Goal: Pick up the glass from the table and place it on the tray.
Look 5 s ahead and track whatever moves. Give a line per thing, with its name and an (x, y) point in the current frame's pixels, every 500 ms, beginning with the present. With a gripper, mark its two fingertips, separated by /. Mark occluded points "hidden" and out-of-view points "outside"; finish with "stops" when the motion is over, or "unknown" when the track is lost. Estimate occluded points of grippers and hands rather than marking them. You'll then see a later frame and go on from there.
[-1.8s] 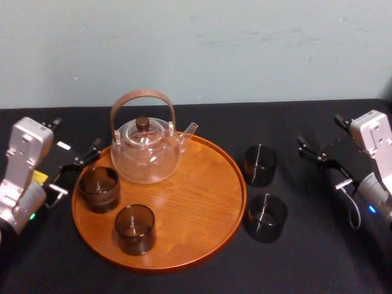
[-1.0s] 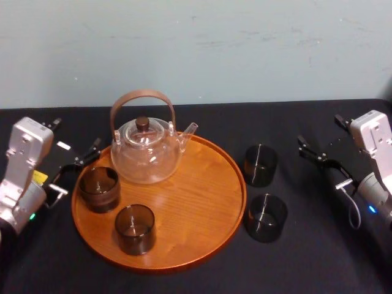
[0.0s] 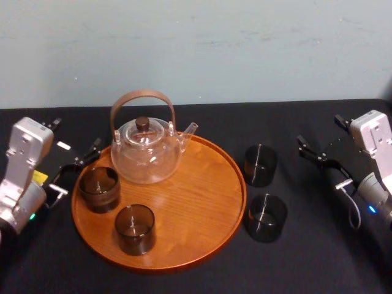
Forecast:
robot's right gripper: (301, 135)/(336, 117) (301, 141)/(335, 121) (311, 165)/(343, 142) (308, 209)/(333, 179) (298, 229)/(320, 198) (279, 238)/(299, 206) (271, 233)/(293, 204) (267, 233)/(288, 206) (264, 226)/(285, 200) (259, 222)/(280, 196) (258, 222)/(279, 196)

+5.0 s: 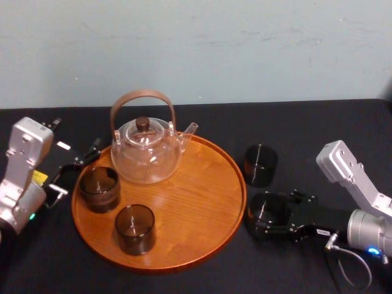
smoky brown glass: (267, 216) (268, 215) (267, 208) (264, 197) (250, 191) (224, 199) (206, 205) (200, 210) (198, 214) stops
robot's right gripper: (258, 222)/(279, 196) (259, 220)/(278, 197) (260, 216)/(278, 193) (260, 202)/(278, 178) (245, 196)/(261, 170) (217, 208)/(232, 180) (198, 214)/(212, 185) (193, 218)/(207, 190) (191, 222)/(205, 194) stops

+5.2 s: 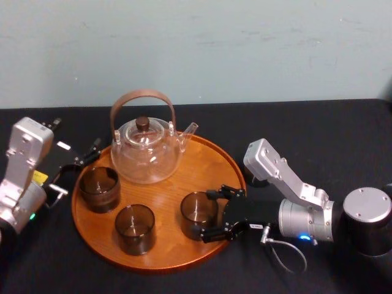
robot's right gripper: (191, 225)/(207, 194) (191, 225)/(207, 194) (209, 225)/(224, 193) (241, 217)/(255, 186) (274, 189)/(297, 168) (275, 179)/(300, 162) (268, 174)/(293, 158) (265, 168)/(290, 153) (257, 168)/(283, 153) (249, 166)/(274, 150) (246, 166)/(270, 150)

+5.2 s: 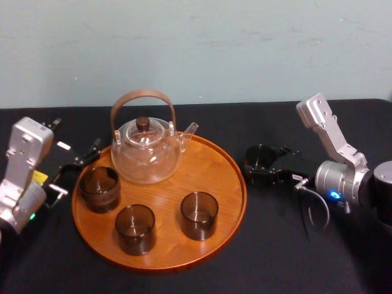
smoky brown glass: (260, 165) (261, 164) (257, 161) (244, 156) (232, 151) (217, 155) (213, 162) (212, 167) stops
robot's right gripper: (246, 166)/(270, 150) (247, 165)/(269, 150) (251, 156)/(273, 142) (247, 145)/(268, 128) (222, 151)/(241, 132) (204, 156)/(223, 136) (199, 167)/(217, 146) (199, 170)/(217, 150) (199, 171)/(217, 151) (198, 172)/(218, 150) (201, 172)/(221, 150)

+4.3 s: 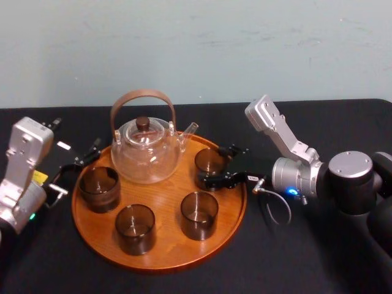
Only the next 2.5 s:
robot's right gripper: (198, 172)/(218, 150) (198, 172)/(218, 150) (215, 175)/(234, 152) (249, 171)/(269, 148) (276, 138)/(304, 123) (277, 144)/(308, 131)

